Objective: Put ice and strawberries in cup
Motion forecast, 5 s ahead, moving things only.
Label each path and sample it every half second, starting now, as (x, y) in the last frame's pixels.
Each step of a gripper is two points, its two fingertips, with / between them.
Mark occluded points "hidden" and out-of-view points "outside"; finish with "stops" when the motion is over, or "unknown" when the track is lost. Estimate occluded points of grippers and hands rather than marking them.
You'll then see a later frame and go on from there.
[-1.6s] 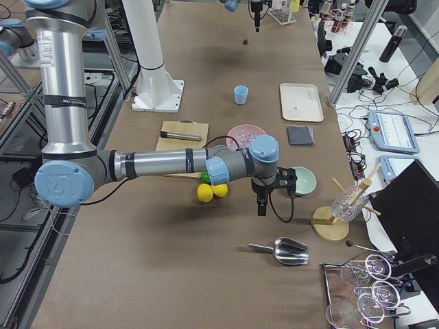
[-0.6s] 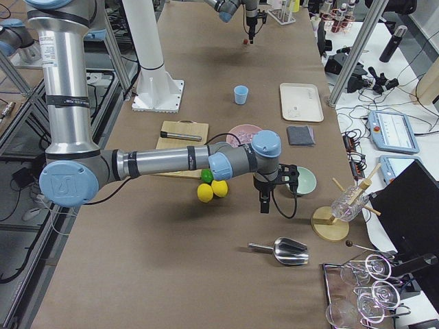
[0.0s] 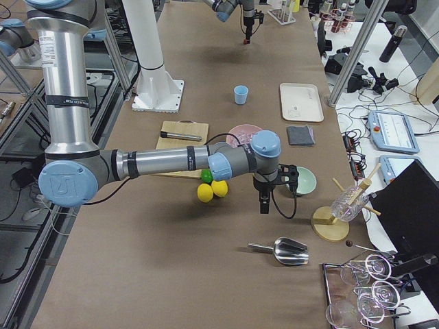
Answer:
small red strawberry: (246, 42) (246, 42) (246, 42) (246, 42) (247, 41) (250, 44) (254, 47) (254, 55) (249, 68) (246, 79) (248, 82)
robot's left gripper: (251, 36)/(249, 43) (248, 37)/(247, 43) (246, 39)/(244, 45) (246, 41)/(244, 45) (246, 41)/(246, 44) (253, 40)/(253, 42) (259, 42)/(258, 44) (251, 59)/(251, 61) (244, 71)/(244, 73) (246, 81)/(246, 84) (248, 85)/(248, 87)

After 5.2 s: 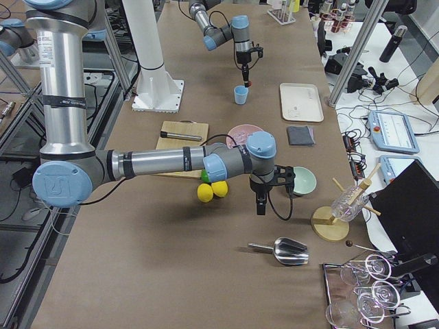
robot's left gripper: (248, 85)/(248, 88) (245, 87)/(244, 89) (245, 82)/(244, 87) (253, 66)/(252, 71) (264, 49)/(262, 55) (267, 39)/(264, 45) (266, 30)/(262, 37) (260, 27)/(256, 33) (256, 20)/(252, 27) (255, 15)/(251, 22) (255, 15)/(252, 21)
robot's right gripper: (262, 192)/(261, 213) (262, 192)/(261, 213) (262, 191)/(261, 213) (262, 188)/(261, 210) (260, 185)/(260, 206) (260, 181)/(260, 202) (260, 179)/(260, 200) (261, 178)/(262, 199) (262, 177)/(263, 198) (263, 176)/(264, 197) (259, 179)/(260, 201)

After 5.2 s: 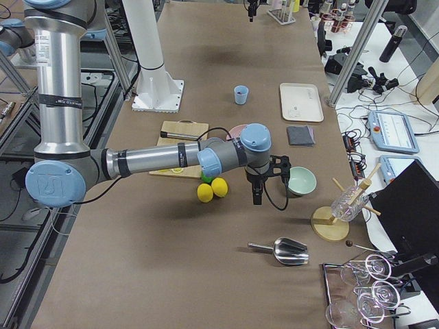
robot's left gripper: (255, 16)/(252, 21) (255, 16)/(252, 22) (256, 16)/(253, 22) (257, 10)/(255, 16) (256, 3)/(254, 9) (254, 0)/(253, 7) outside/(249, 5) stops
robot's right gripper: (258, 180)/(258, 202) (258, 181)/(258, 202) (259, 180)/(259, 202) (260, 180)/(260, 202) (262, 178)/(262, 199) (263, 175)/(264, 196) (265, 172)/(267, 193) (265, 172)/(266, 193) (263, 169)/(265, 191) stops

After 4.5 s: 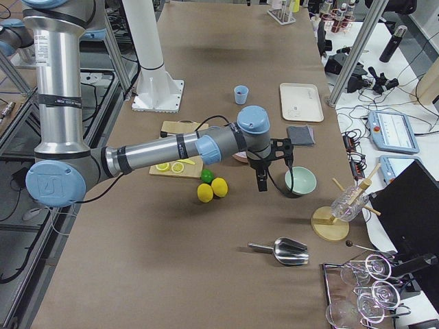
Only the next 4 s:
robot's right gripper: (262, 168)/(264, 189) (261, 168)/(262, 190) (260, 168)/(262, 190) (258, 170)/(260, 191) (248, 180)/(247, 201) (242, 185)/(241, 207) stops

